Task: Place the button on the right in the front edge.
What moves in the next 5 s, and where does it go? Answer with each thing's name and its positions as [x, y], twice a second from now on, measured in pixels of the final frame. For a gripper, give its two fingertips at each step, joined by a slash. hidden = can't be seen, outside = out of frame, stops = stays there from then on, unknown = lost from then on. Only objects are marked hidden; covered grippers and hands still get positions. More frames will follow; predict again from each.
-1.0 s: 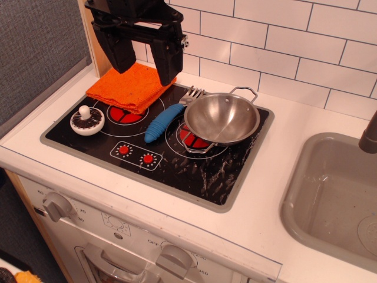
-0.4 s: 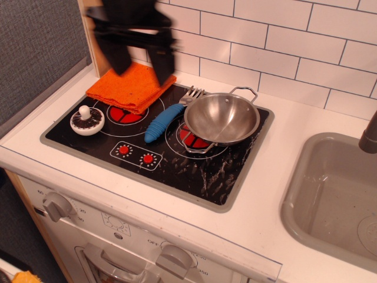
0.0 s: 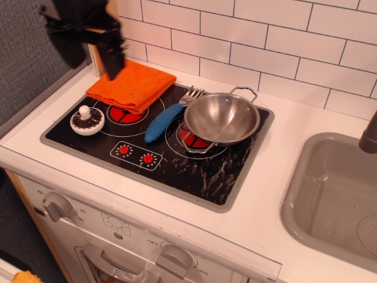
white and brown toy mushroom: [87, 121] [87, 121] [87, 121] [85, 120] [84, 119] [96, 121] [130, 144] [146, 177] [157, 177] [167, 169] [167, 169]
black robot gripper: [77, 65]/[113, 78] [61, 91]/[95, 106] [52, 110]/[84, 126] [62, 113]/[84, 124] [72, 117]/[84, 121] [85, 119]/[96, 124] [119, 142]/[130, 147] [134, 176]/[144, 182] [145, 177]/[155, 183] [155, 169]/[165, 174] [148, 144]/[177, 162]

